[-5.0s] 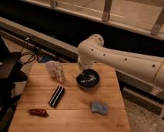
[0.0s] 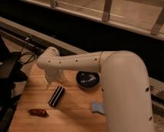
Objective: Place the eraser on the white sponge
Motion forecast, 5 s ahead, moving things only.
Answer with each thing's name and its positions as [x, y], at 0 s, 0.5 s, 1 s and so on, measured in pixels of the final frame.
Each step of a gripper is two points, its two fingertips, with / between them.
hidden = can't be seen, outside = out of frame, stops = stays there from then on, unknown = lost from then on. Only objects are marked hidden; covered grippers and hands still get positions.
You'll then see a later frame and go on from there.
black eraser with white stripes: [57, 97] [57, 97] [57, 97] [57, 97] [58, 96] [59, 96] [61, 96] [62, 96] [64, 96] [65, 96] [67, 96]
robot's right gripper: [48, 89]/[64, 81] [47, 91]/[64, 83] [47, 92]/[64, 86] [48, 92]/[64, 86] [49, 94]/[66, 88] [51, 96]/[67, 92] [51, 97]/[66, 92] [54, 97]/[64, 94] [57, 93]/[59, 93] [58, 90]/[60, 89] [67, 92]/[69, 91]

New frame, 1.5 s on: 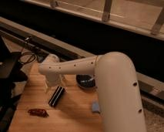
black eraser with white stripes: [57, 97] [58, 96] [59, 96] [61, 96] [62, 96] [64, 96] [65, 96] [67, 96] [70, 97] [73, 97] [76, 98]
robot's right gripper: [48, 92]/[64, 86] [49, 94]/[66, 88] [51, 96]/[67, 92] [51, 97]/[66, 92] [54, 97]/[64, 94] [57, 93]/[59, 93] [58, 90]/[60, 89] [67, 92]/[69, 91] [76, 93]/[79, 93] [81, 94]/[83, 94] [84, 95]/[86, 94]

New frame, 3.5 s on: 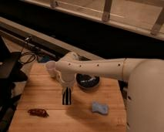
black eraser with white stripes: [67, 96] [70, 97] [73, 97] [76, 98] [79, 99] [82, 99] [85, 100] [88, 101] [91, 102] [94, 102] [96, 103]
robot's right gripper: [67, 92]/[69, 91] [76, 93]/[79, 93] [81, 94]/[83, 94] [84, 95]/[86, 94] [87, 95]/[89, 95] [90, 95]/[92, 95] [92, 96]/[95, 96] [94, 96]/[96, 96] [95, 96]/[98, 96] [96, 96]/[98, 97] [97, 97]/[100, 97]

